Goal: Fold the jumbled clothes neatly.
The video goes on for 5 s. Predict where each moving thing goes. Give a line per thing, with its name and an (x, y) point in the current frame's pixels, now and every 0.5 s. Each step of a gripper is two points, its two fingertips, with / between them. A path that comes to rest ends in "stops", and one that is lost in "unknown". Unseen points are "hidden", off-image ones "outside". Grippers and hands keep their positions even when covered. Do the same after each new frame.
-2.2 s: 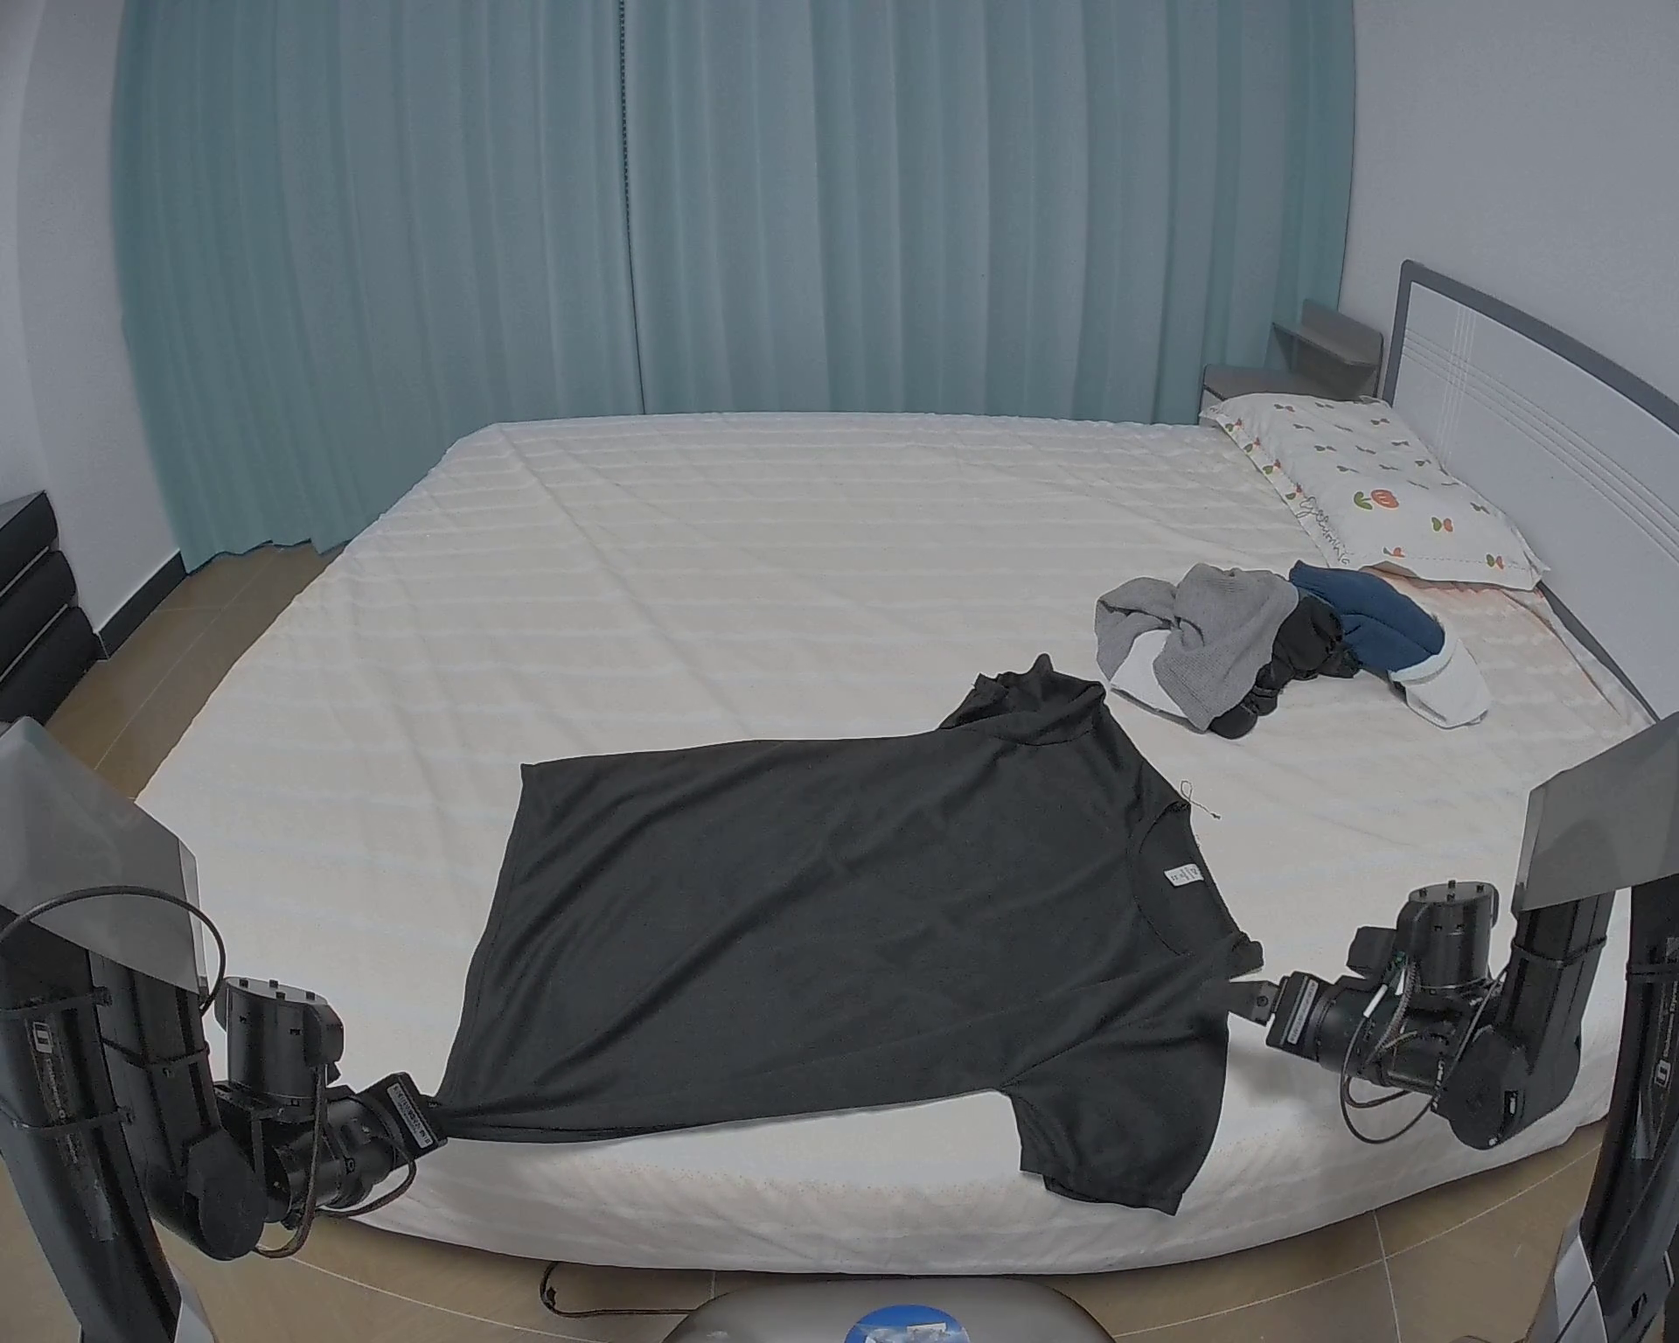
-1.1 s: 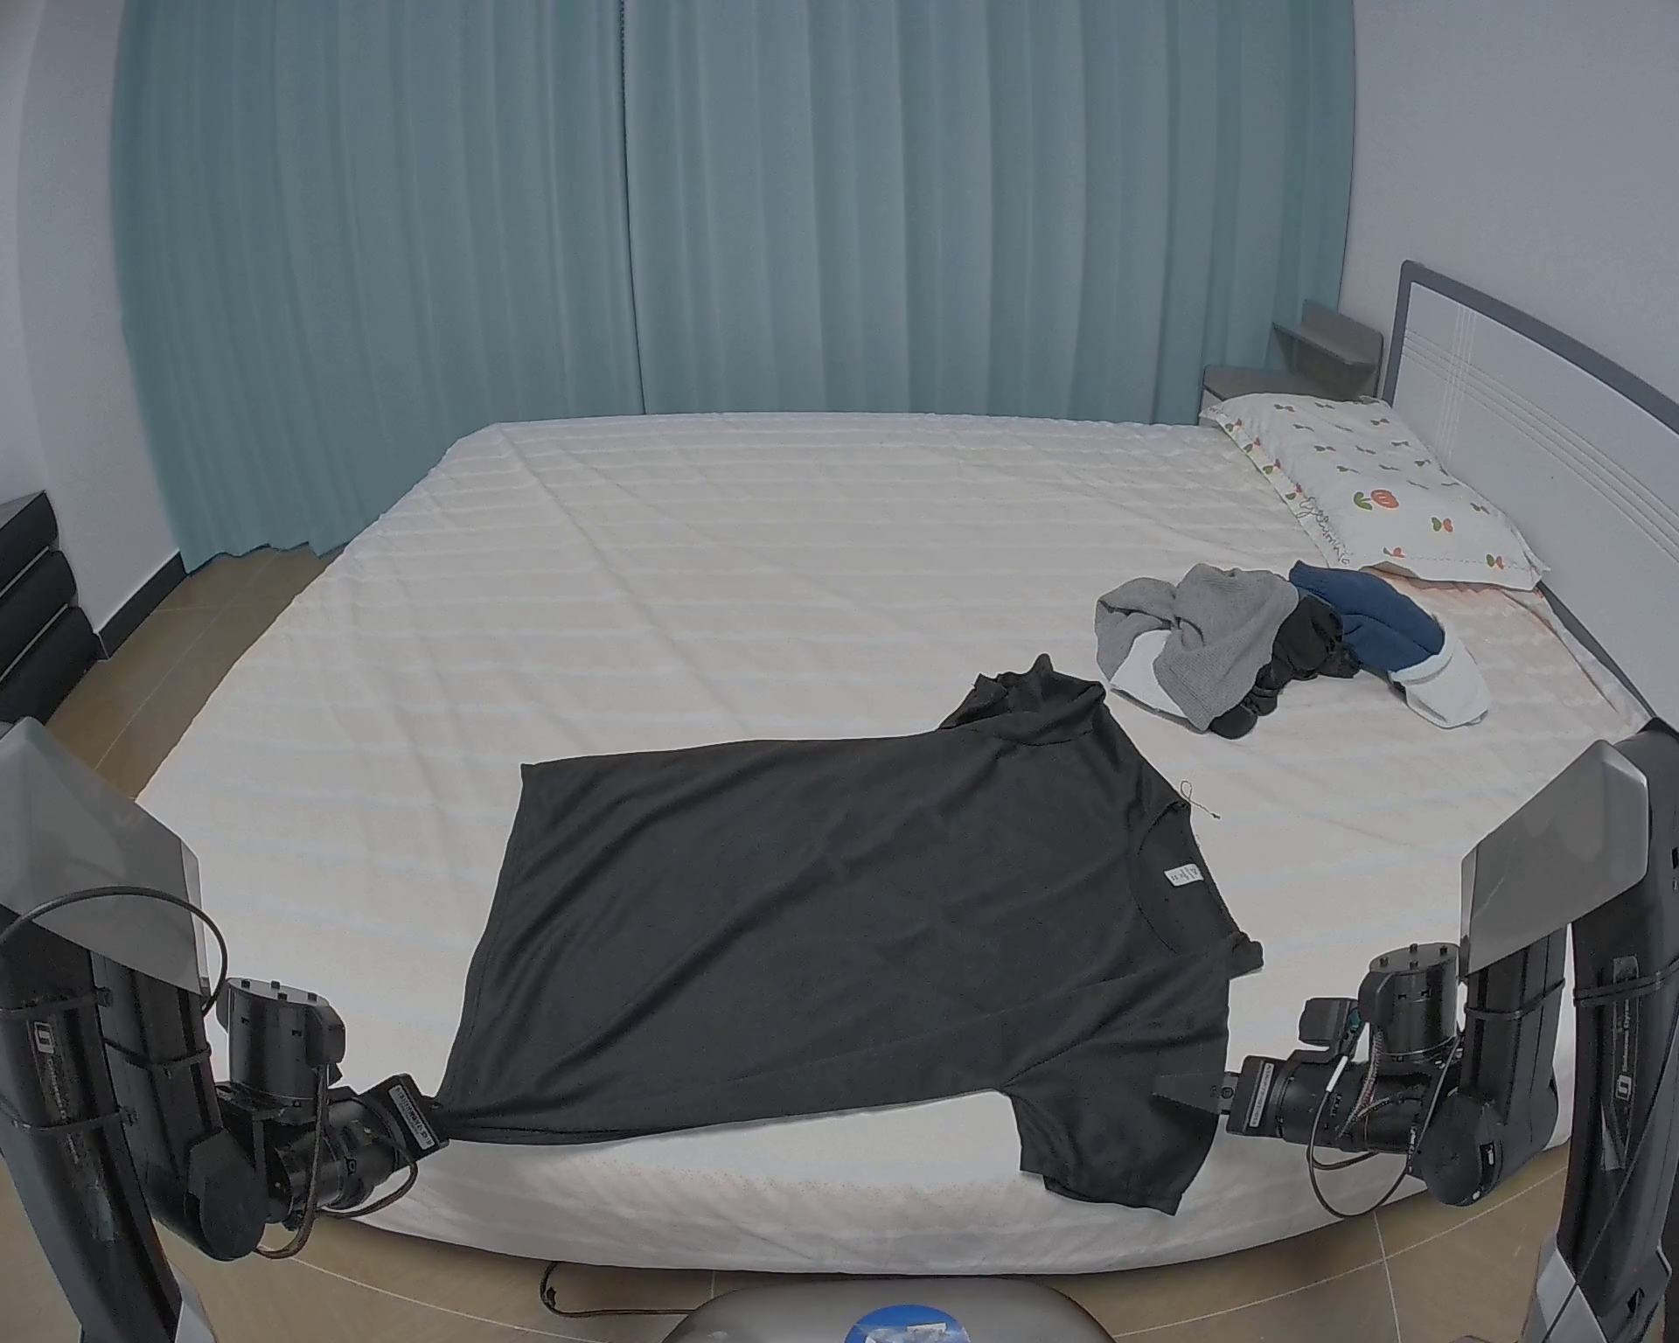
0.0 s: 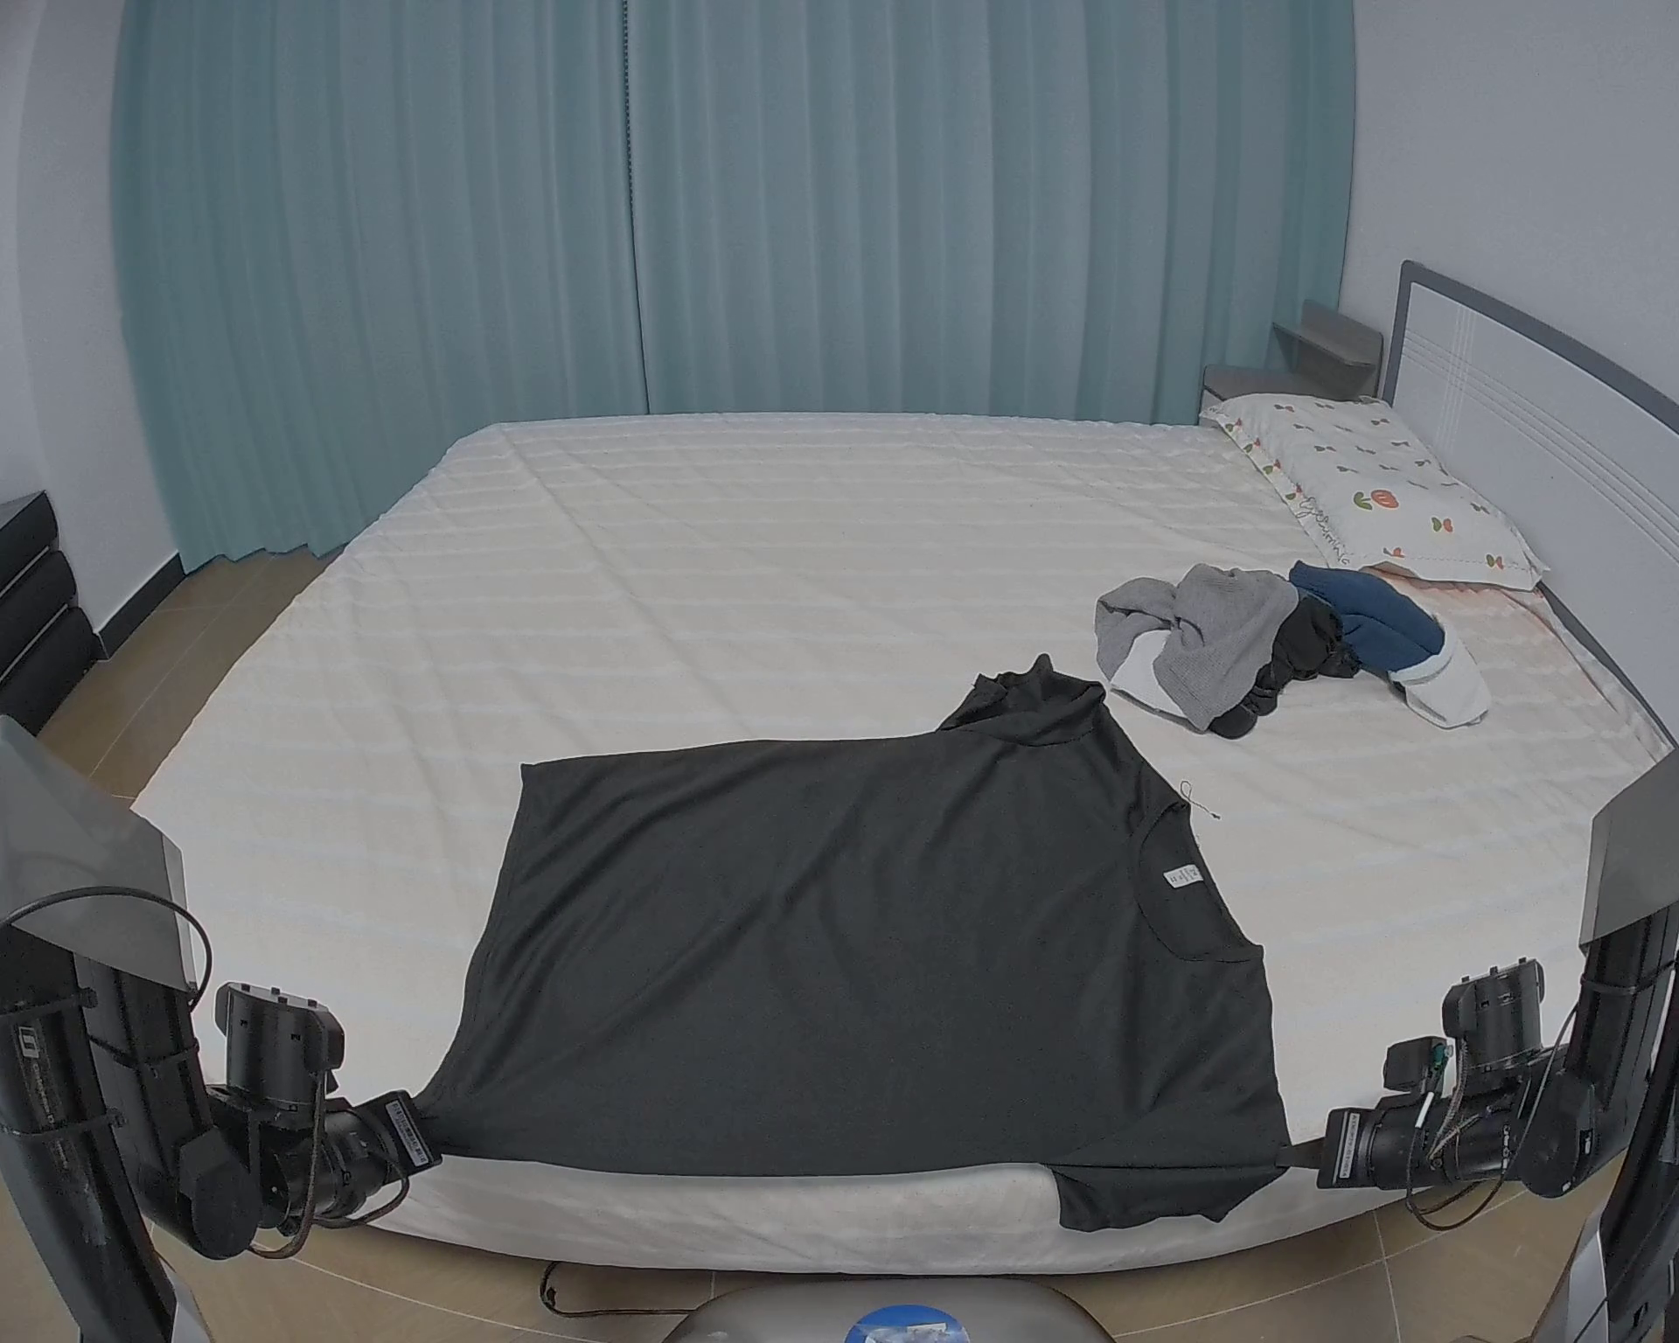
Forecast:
black T-shirt: (892, 960) (879, 999) (871, 1031) (871, 1039) (876, 984) (876, 963) stops
robot's left gripper: (407, 1138)/(413, 1136) (381, 1163)/(388, 1162) (372, 1211)/(379, 1211) (370, 1198)/(377, 1198) (375, 1083)/(382, 1082) (381, 1025)/(388, 1023) (402, 1008)/(409, 1006) (429, 994)/(436, 992) (448, 995)/(454, 993) (408, 1019)/(501, 975) (371, 994)/(462, 935)
robot's right gripper: (1287, 1147)/(1291, 1147) (1315, 1189)/(1319, 1189) (1334, 1200)/(1339, 1199) (1352, 1191)/(1356, 1190) (1345, 1081)/(1350, 1080) (1330, 1007)/(1335, 1007) (1299, 973)/(1304, 973) (1271, 956)/(1276, 956) (1242, 967)/(1247, 968) (1189, 940)/(1270, 968) (1214, 932)/(1285, 996)

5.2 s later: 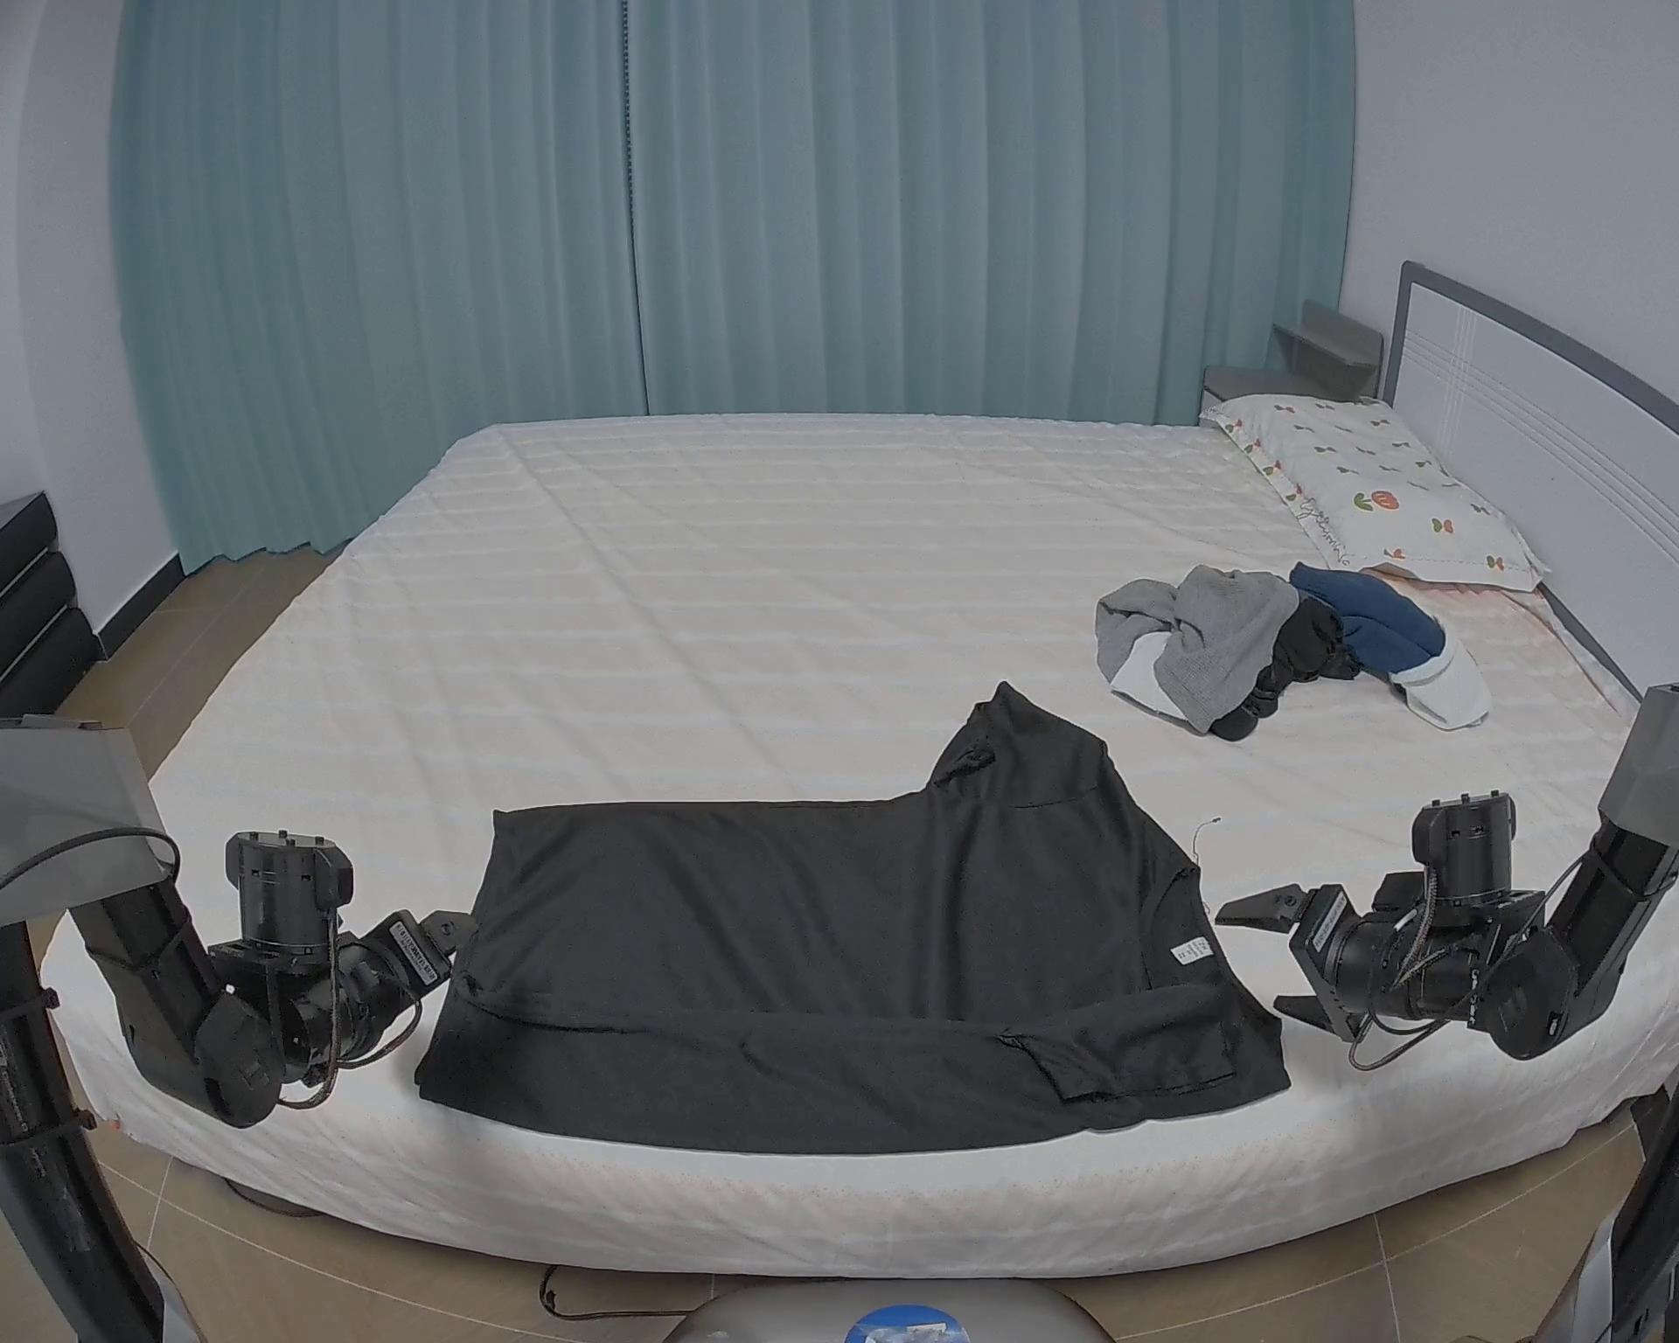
black T-shirt: (874, 957) (874, 989) (874, 1007) stops
robot's left gripper: (380, 993)/(467, 928) (409, 1022)/(497, 960) (441, 1046)/(533, 982) (490, 1083)/(586, 1027) (468, 1036)/(548, 965) (425, 1015)/(495, 937) (433, 1016)/(503, 941) (457, 1013)/(460, 1009) (445, 1025)/(449, 1021) (445, 1029)/(448, 1026) (439, 1037)/(443, 1034)
robot's right gripper: (1225, 901)/(1278, 987) (1212, 946)/(1260, 1031) (1222, 961)/(1269, 1046) (1217, 974)/(1264, 1057) (1212, 981)/(1259, 1061) (1210, 990)/(1258, 1070) (1210, 988)/(1258, 1068) (1201, 973)/(1260, 1037) (1179, 977)/(1247, 1019) (1207, 1000)/(1211, 1002) (1211, 974)/(1234, 987)

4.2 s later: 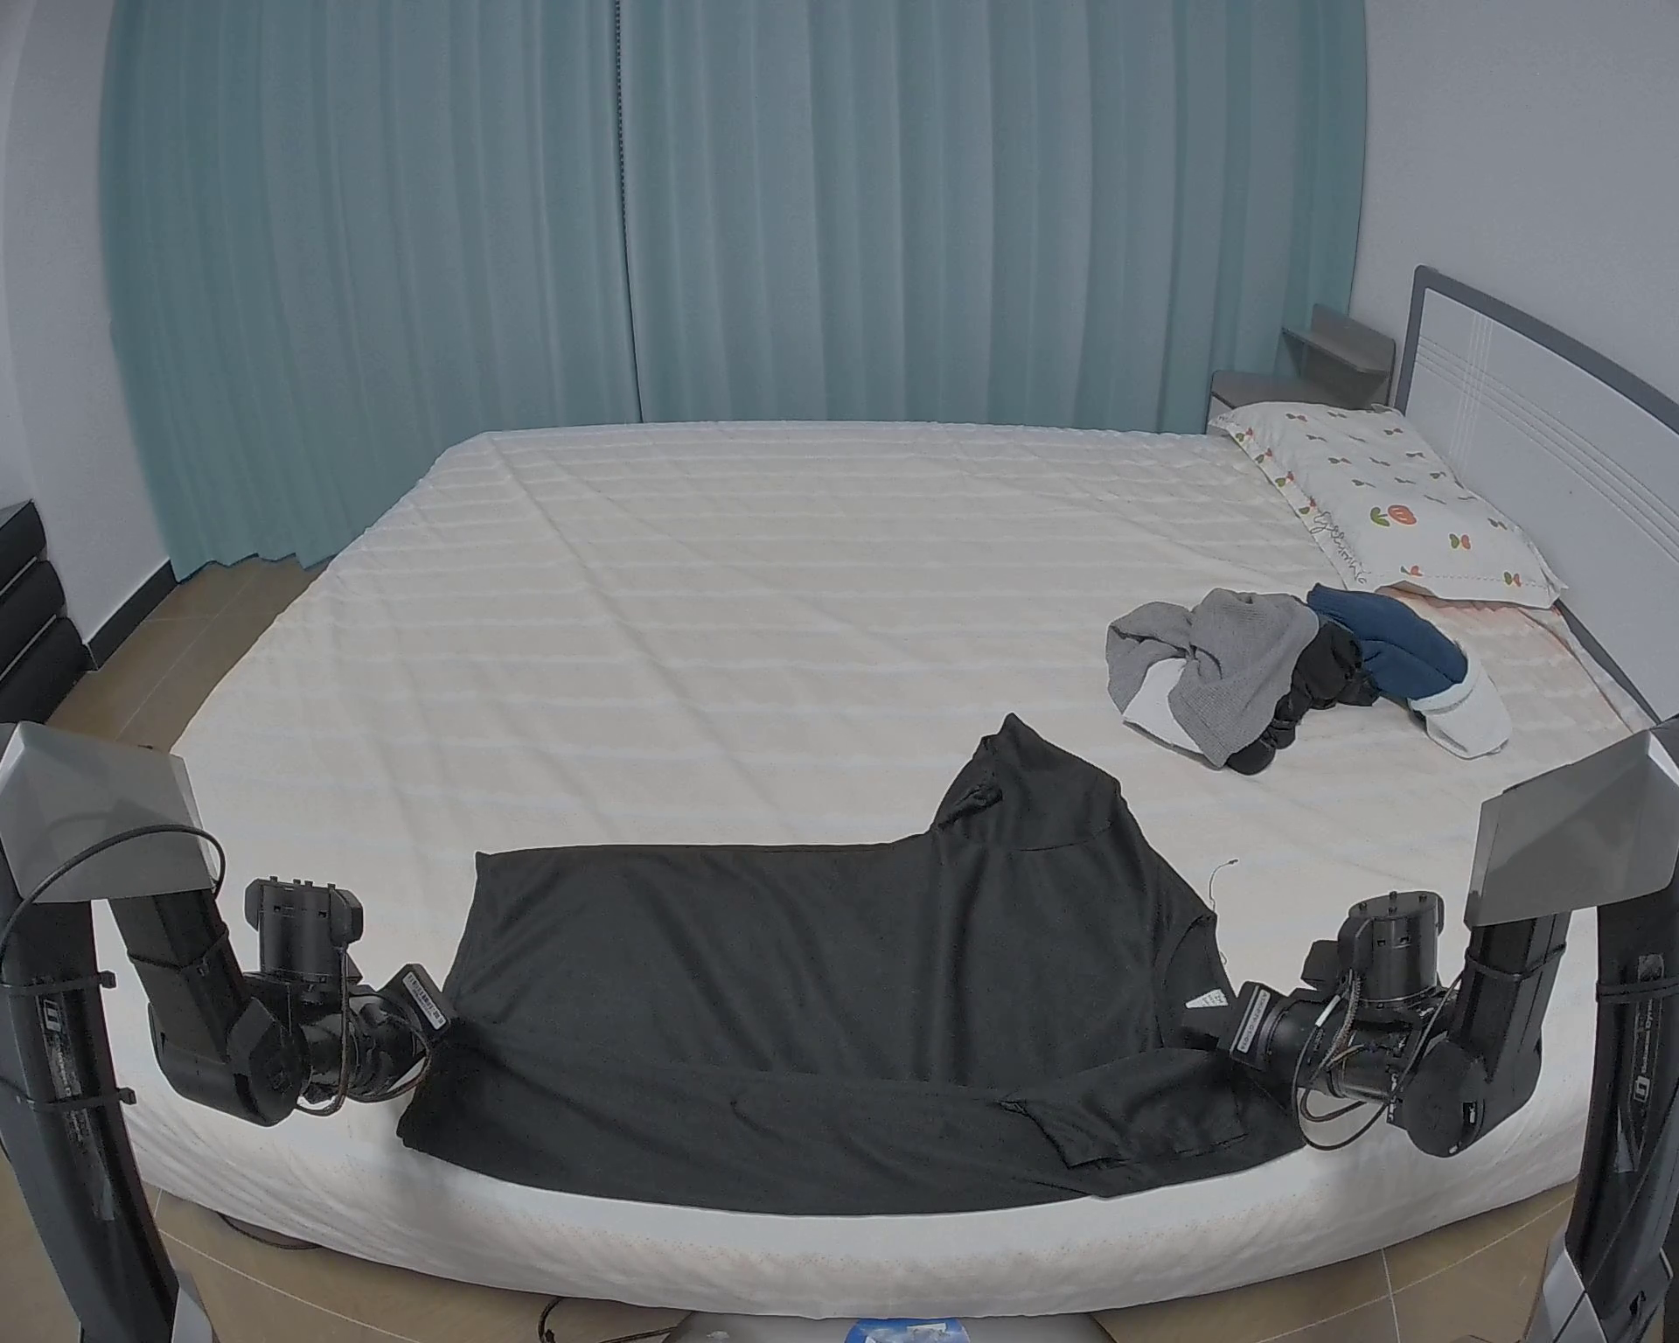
robot's right gripper: (1192, 1004)/(1214, 1015) (1216, 977)/(1220, 979) (1176, 973)/(1246, 1011) (1196, 1018)/(1201, 1020) (1218, 981)/(1222, 983) (1216, 966)/(1223, 971) (1206, 923)/(1258, 990) (1233, 902)/(1269, 984) stops

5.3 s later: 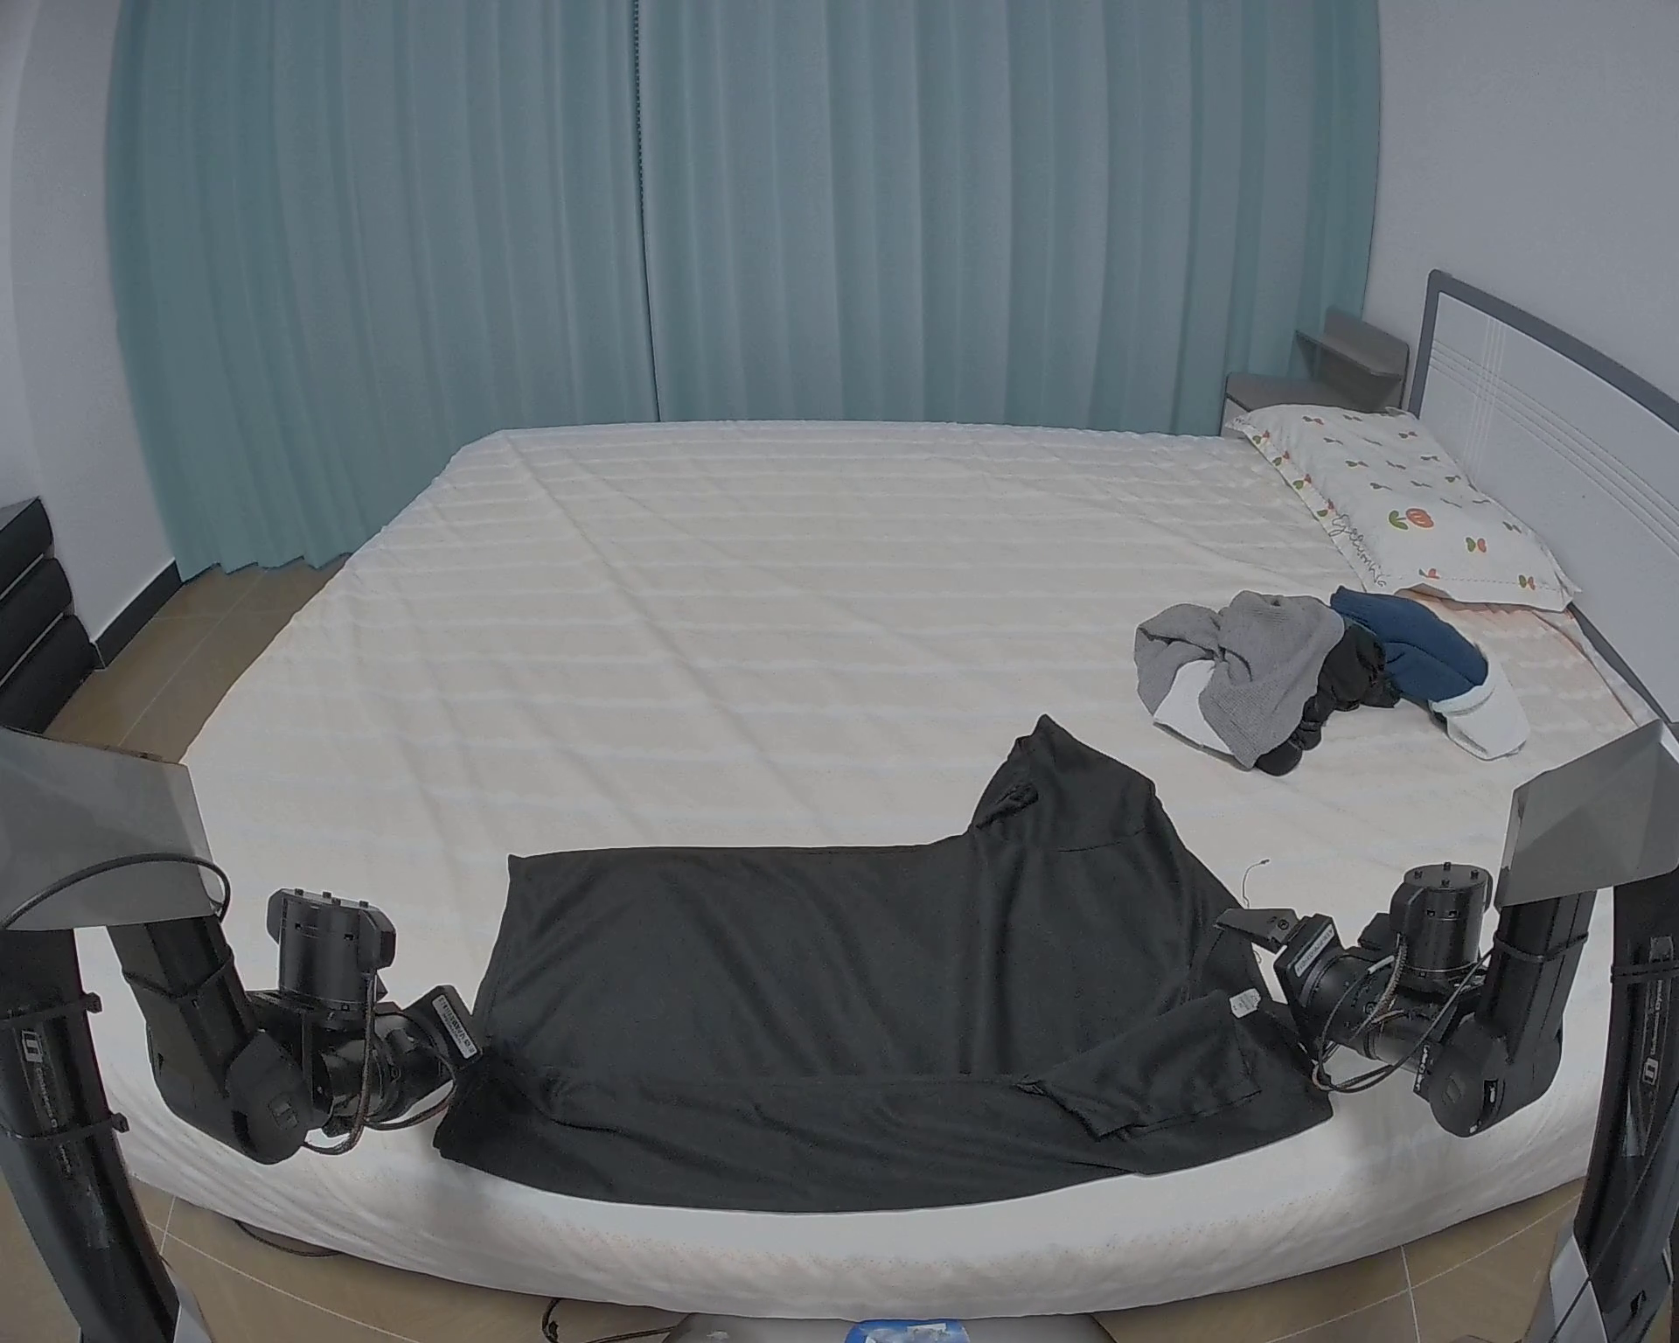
robot's left gripper: (466, 1043)/(471, 1039) (423, 998)/(502, 929) (438, 879)/(511, 806) (471, 827)/(543, 767) (479, 861)/(547, 803) (495, 858)/(561, 801) (510, 867)/(571, 817) (521, 836)/(524, 833) (513, 831)/(516, 828) (480, 814)/(483, 811) (459, 810)/(463, 806)
robot's right gripper: (1228, 909)/(1265, 992) (1227, 912)/(1263, 994) (1222, 917)/(1260, 998) (1220, 920)/(1259, 1001) (1213, 929)/(1254, 1008) (1212, 931)/(1253, 1009) (1212, 930)/(1253, 1009) (1212, 904)/(1259, 975) (1178, 861)/(1251, 904) (1136, 779)/(1217, 818) (1180, 831)/(1252, 874)

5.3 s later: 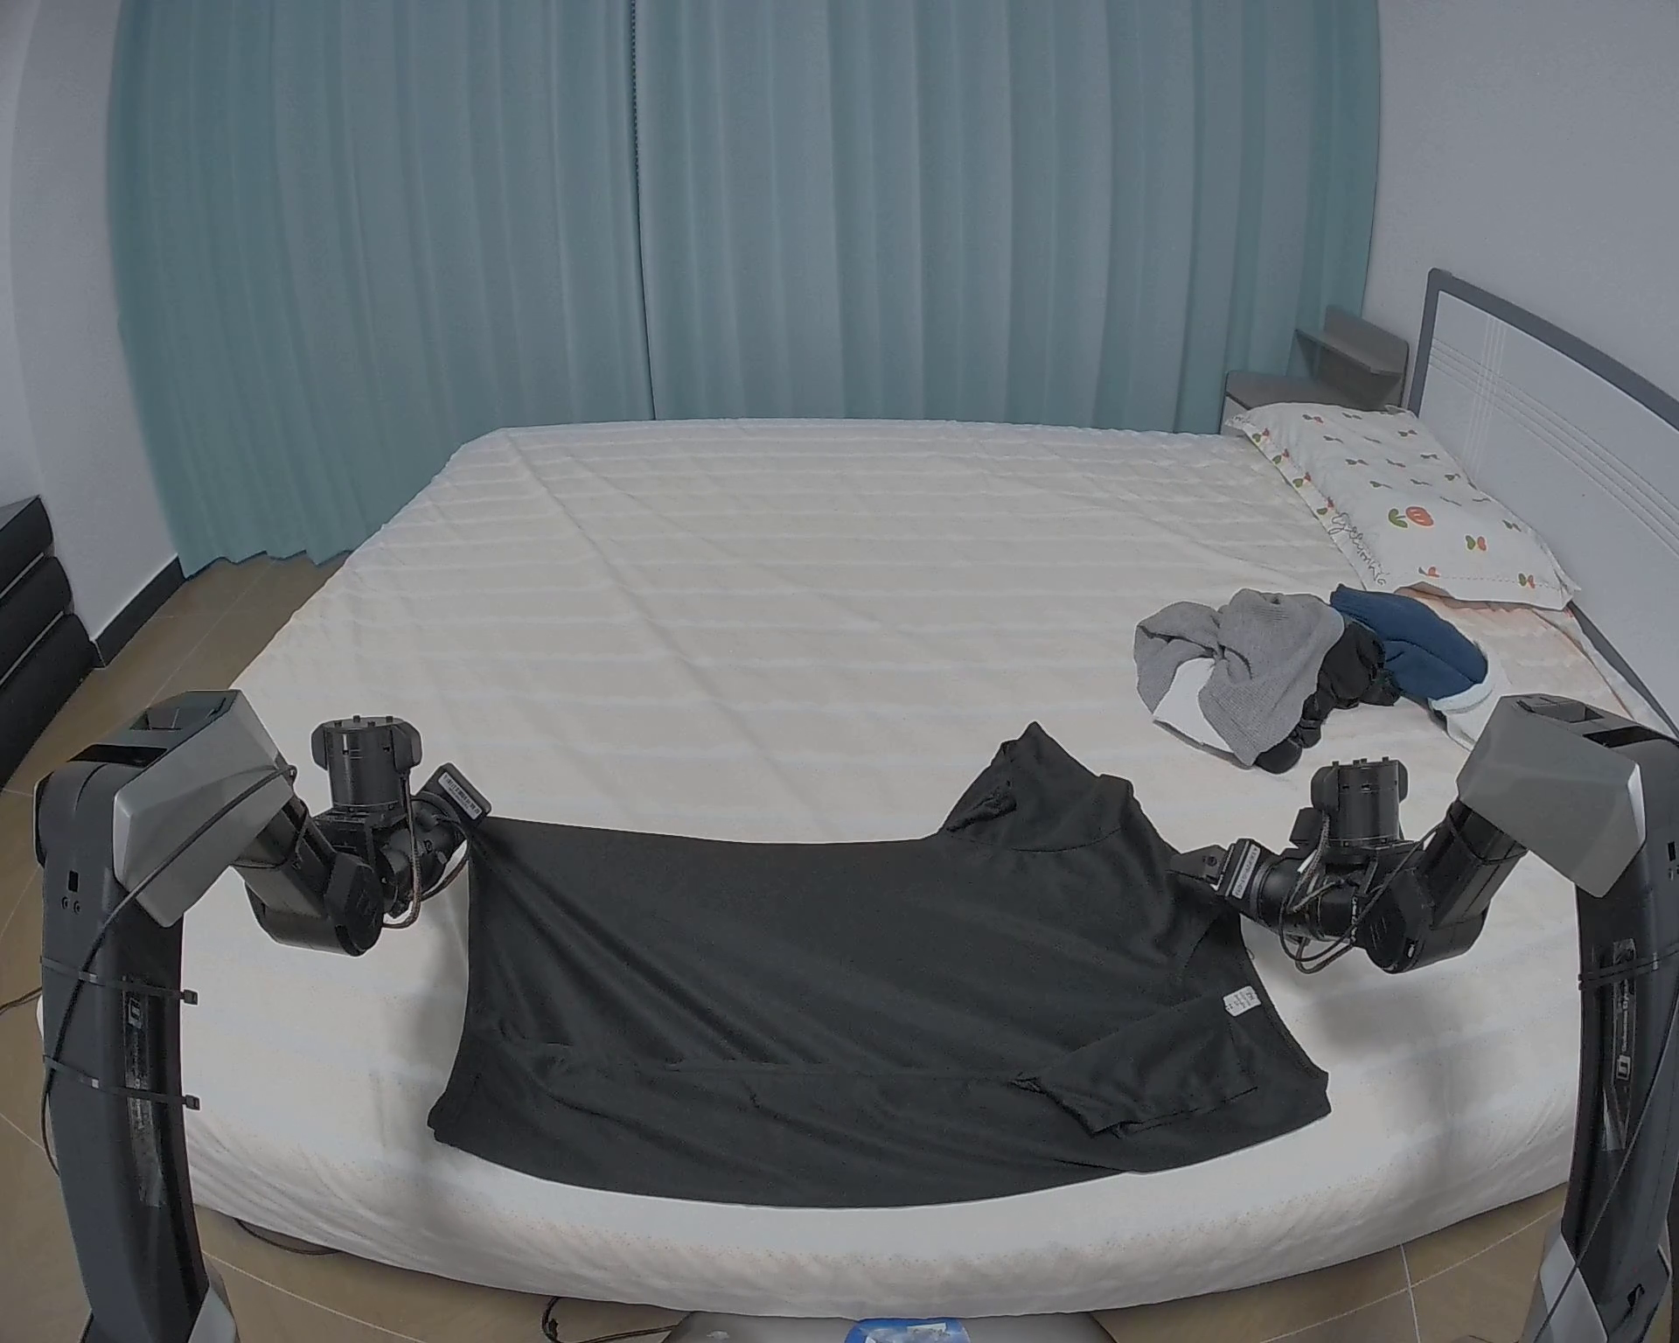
robot's left gripper: (460, 811)/(463, 807) (460, 815)/(464, 812) (462, 820)/(466, 817) (464, 827)/(468, 823) (466, 831)/(469, 827) (465, 828)/(469, 825) (454, 811)/(458, 807) (442, 797)/(446, 793) (463, 812)/(467, 809) (459, 802)/(463, 798) (456, 847)/(461, 845)
robot's right gripper: (1180, 855)/(1250, 897) (1232, 888)/(1236, 890) (1209, 858)/(1253, 880) (1118, 767)/(1197, 800) (1086, 763)/(1163, 792) (1126, 777)/(1131, 778) (1163, 746)/(1167, 749) (1179, 727)/(1183, 730) (1201, 733)/(1204, 735) (1209, 731)/(1212, 733) (1205, 798)/(1209, 800)

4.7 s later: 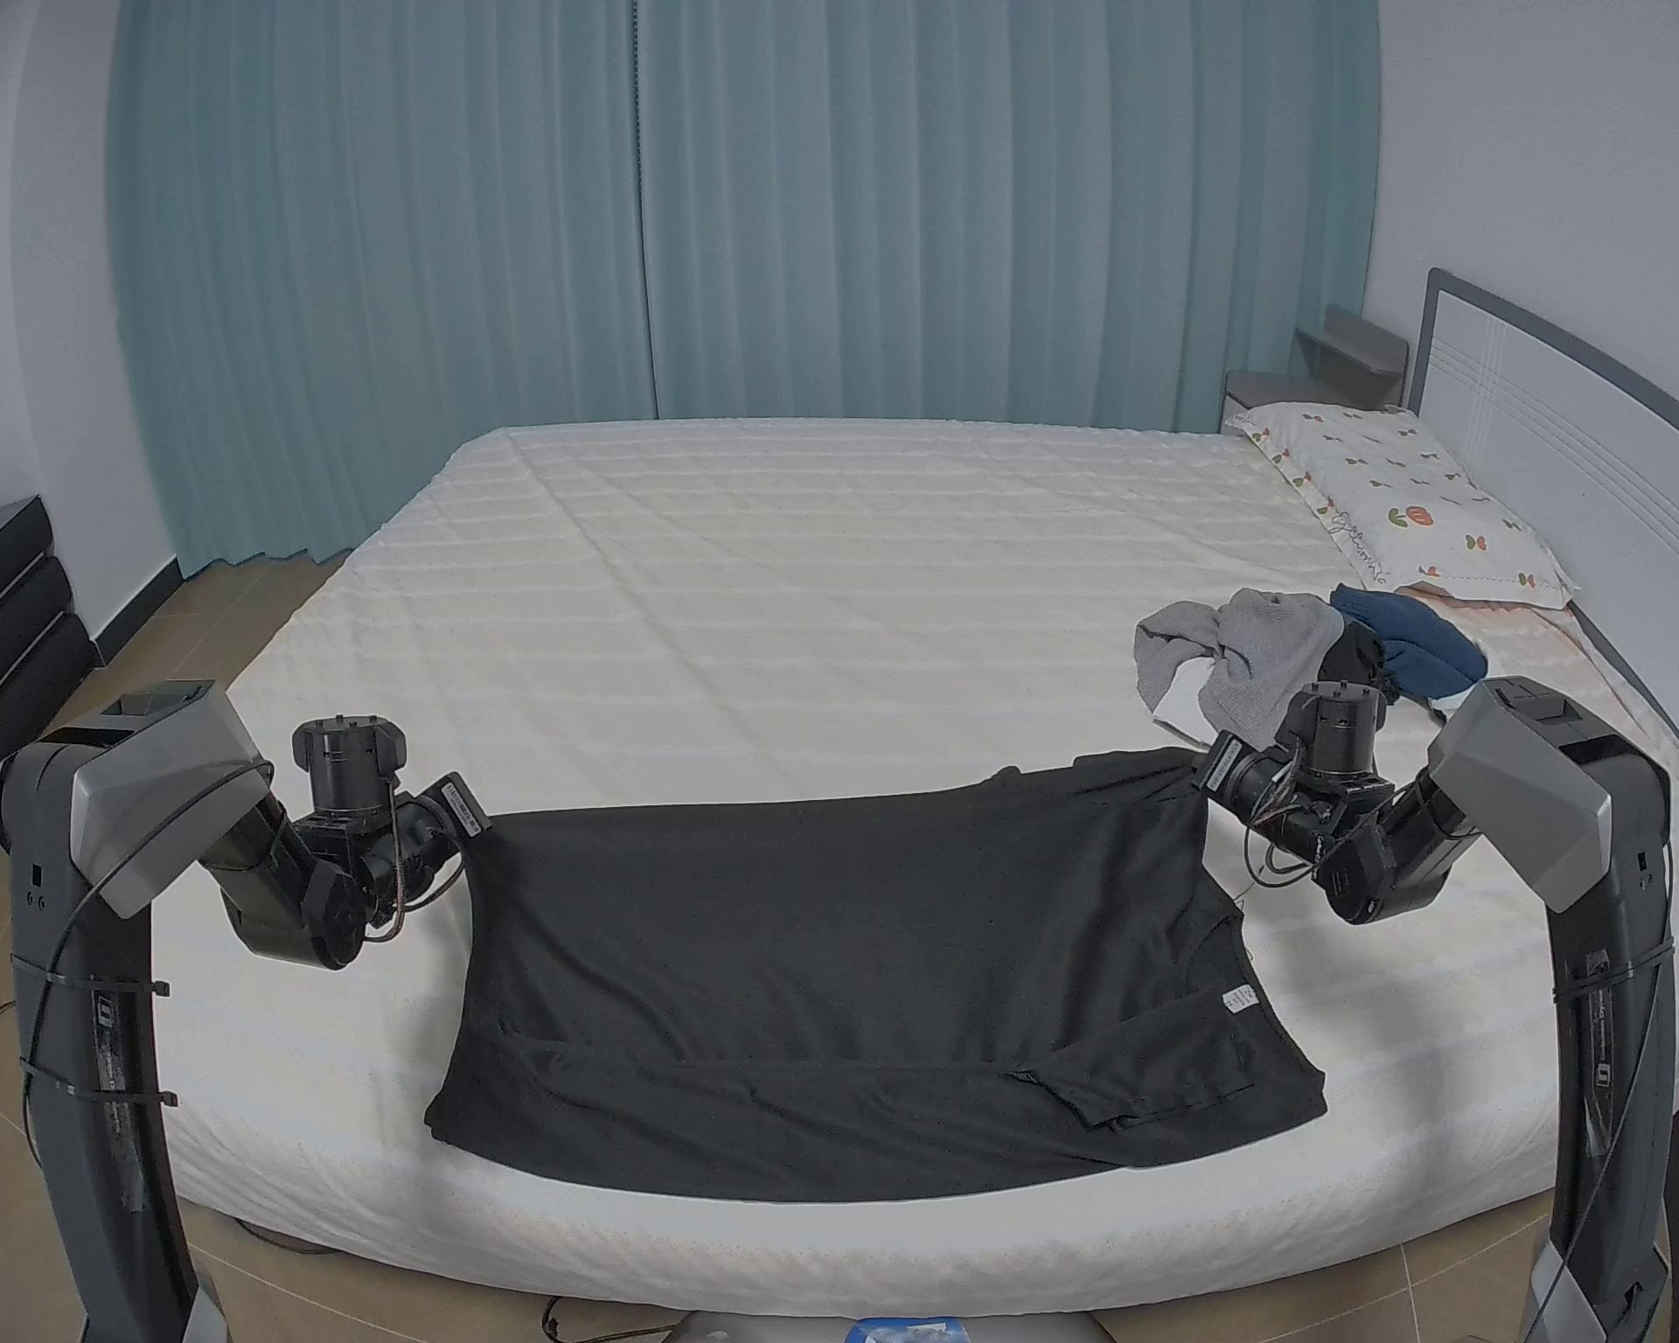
black T-shirt: (879, 981) (881, 1015) (881, 1031) (884, 1044) (884, 1050) stops
robot's left gripper: (459, 814)/(463, 811) (456, 882)/(461, 881) (446, 934)/(452, 934) (421, 971)/(426, 973) (415, 1017)/(421, 1019) (384, 1005)/(460, 1034) (338, 962)/(441, 993) (347, 941)/(443, 921) (490, 1003)/(564, 915) (485, 1019)/(570, 938) (497, 1042)/(582, 975)
robot's right gripper: (1208, 751)/(1212, 754) (1209, 828)/(1213, 829) (1232, 874)/(1237, 875) (1253, 922)/(1258, 922) (1261, 951)/(1266, 951) (1249, 963)/(1279, 957) (1231, 915)/(1313, 923) (1208, 866)/(1279, 924) (1190, 865)/(1243, 952) (1206, 876)/(1259, 964) (1193, 890)/(1251, 976)

